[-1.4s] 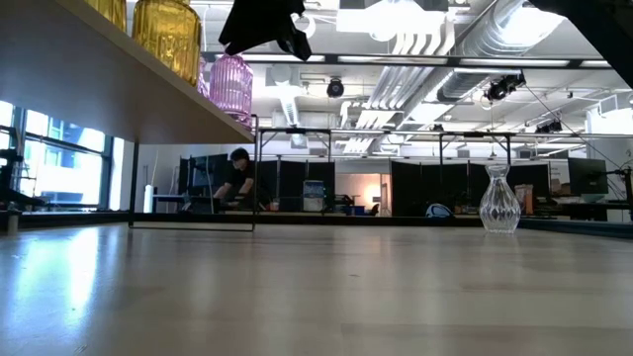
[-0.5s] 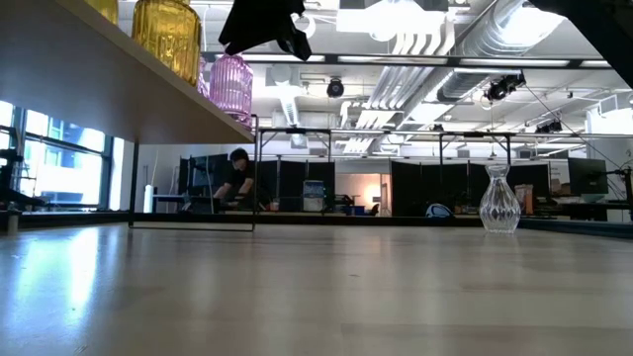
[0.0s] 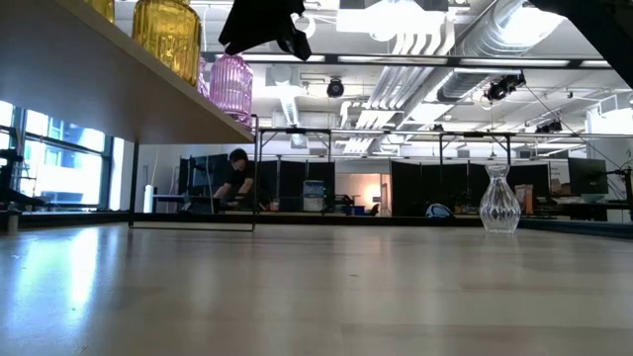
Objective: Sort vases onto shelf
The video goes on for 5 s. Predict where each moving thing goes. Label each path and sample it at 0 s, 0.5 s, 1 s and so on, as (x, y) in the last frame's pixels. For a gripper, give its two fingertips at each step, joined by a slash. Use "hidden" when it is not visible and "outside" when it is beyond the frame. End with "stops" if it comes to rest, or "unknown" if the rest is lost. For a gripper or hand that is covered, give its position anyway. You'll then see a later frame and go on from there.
yellow ribbed glass vase: (86, 1) (91, 2) (96, 4) (99, 5) (101, 6) (105, 7) stops
robot's right gripper: (223, 44)/(227, 50) (223, 44)/(227, 50) (222, 43)/(227, 49) (222, 43)/(227, 49) (222, 43)/(227, 49) (222, 43)/(226, 49) (222, 43)/(226, 49) (222, 43)/(226, 49) (222, 43)/(226, 49) (222, 42)/(226, 49) (241, 46)/(246, 51)

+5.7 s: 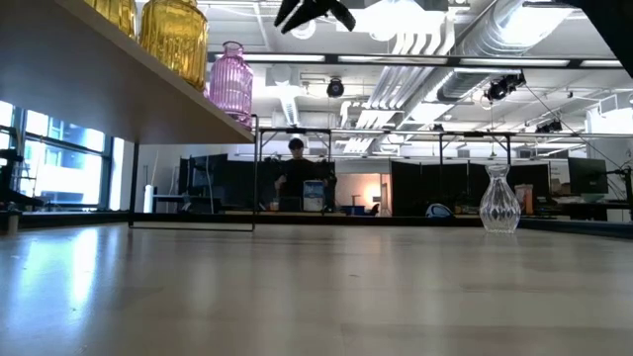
clear glass vase: (500, 200) (500, 200) (500, 200) (500, 200) (500, 200) (500, 200) (500, 200) (499, 200) (497, 200) (496, 200) (476, 192)
robot's right gripper: (274, 25)/(278, 29) (353, 88)/(357, 89) (384, 108)/(386, 110) (405, 95)/(408, 97) outside (486, 94)/(491, 96) (496, 140)/(501, 141) (491, 163)/(509, 167) (493, 181)/(509, 183) (495, 184)/(498, 184) (480, 175)/(480, 175)

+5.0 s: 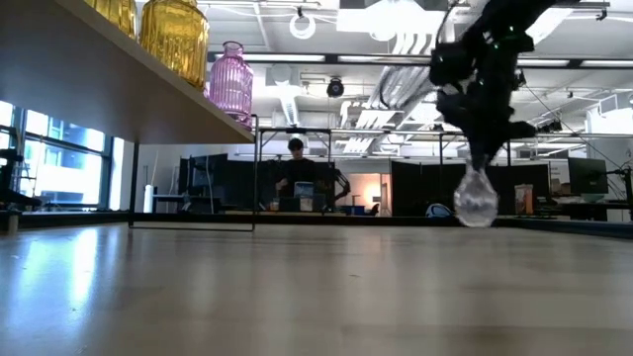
clear glass vase: (476, 192) (408, 120) (332, 77) (268, 41) (255, 33) (239, 43) (224, 52) (222, 51) (214, 55) (209, 57) (209, 57)
robot's left gripper: outside outside outside outside outside outside (188, 20)/(189, 15) (194, 32)/(194, 30) (199, 37)/(199, 36) (199, 35)/(199, 34) (187, 41)/(187, 40)
robot's right gripper: (480, 175)/(480, 175) (420, 103)/(421, 103) (337, 32)/(337, 32) (288, 19)/(288, 19) (282, 11)/(282, 11) (253, 40)/(254, 40) (243, 34)/(243, 35) (239, 29)/(239, 30) (233, 34)/(233, 34) (222, 36)/(222, 36) (222, 34)/(223, 34)

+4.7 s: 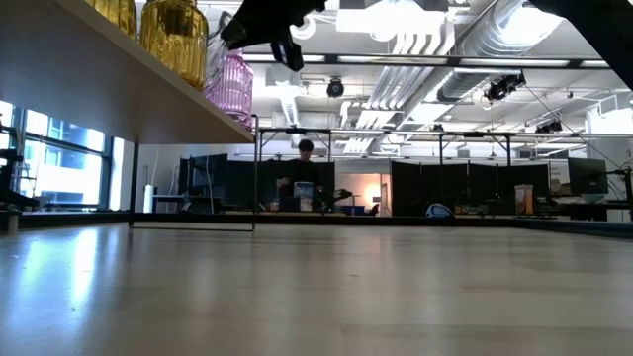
clear glass vase: (209, 57) (210, 57) (214, 58) (212, 57) (211, 54) (209, 53) (202, 54) (201, 54) (198, 54) (195, 54) (187, 53)
robot's left gripper: (198, 35)/(198, 35) (184, 48)/(184, 47) (190, 56)/(190, 55) (187, 53)/(187, 52) (184, 49)/(185, 48) (186, 50)/(186, 49) (168, 46)/(169, 46) (182, 32)/(182, 31) (198, 7)/(198, 6) stops
robot's right gripper: (222, 34)/(222, 35) (223, 33)/(223, 33) (226, 34)/(227, 34) (225, 30)/(225, 30) (224, 27)/(224, 28) (205, 2)/(207, 10) (198, 15)/(201, 22) (198, 15)/(200, 23) (195, 14)/(197, 21) (193, 12)/(195, 19) (189, 16)/(192, 23)

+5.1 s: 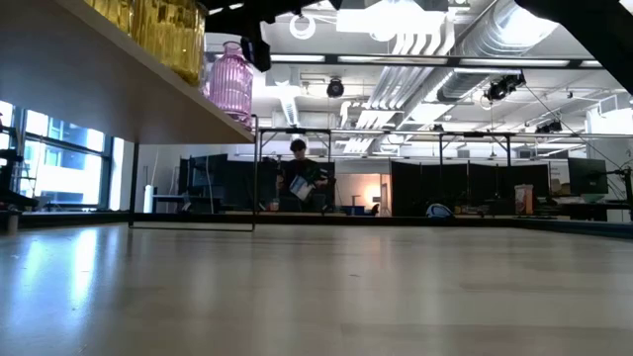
robot's left gripper: (200, 3)/(201, 2) (200, 3)/(201, 2) (200, 3)/(201, 2) outside outside outside outside outside outside outside outside
robot's right gripper: (183, 15)/(186, 23) (181, 14)/(184, 25) (179, 2)/(185, 22) outside outside outside outside outside outside outside/(545, 0) outside

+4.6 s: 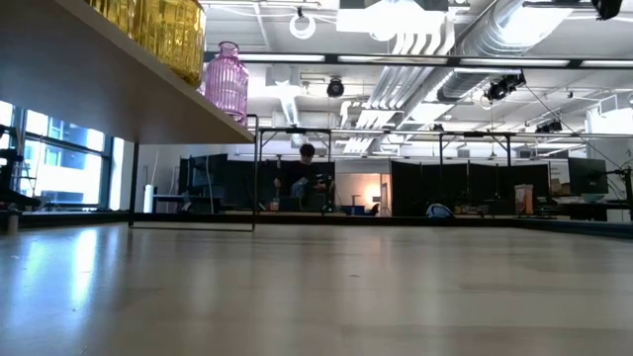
clear glass vase: (180, 51) (180, 51) (180, 51) (180, 51) (182, 52) (190, 54) (198, 56) stops
yellow ribbed glass vase: (168, 33) (168, 33) (168, 33) (168, 33) (180, 45) (237, 107) (294, 169) (316, 194) stops
yellow ribbed glass vase: (106, 8) (106, 8) (106, 8) (106, 8) (107, 9) (114, 12) (121, 15) stops
robot's left gripper: outside outside (123, 32)/(123, 31) (126, 31)/(126, 30) (126, 31)/(125, 29) (137, 45)/(136, 44) (127, 8)/(127, 7) outside outside (127, 8)/(127, 7) (130, 35)/(130, 34)
robot's right gripper: outside outside outside outside outside outside outside/(528, 16) outside/(528, 15) outside outside outside

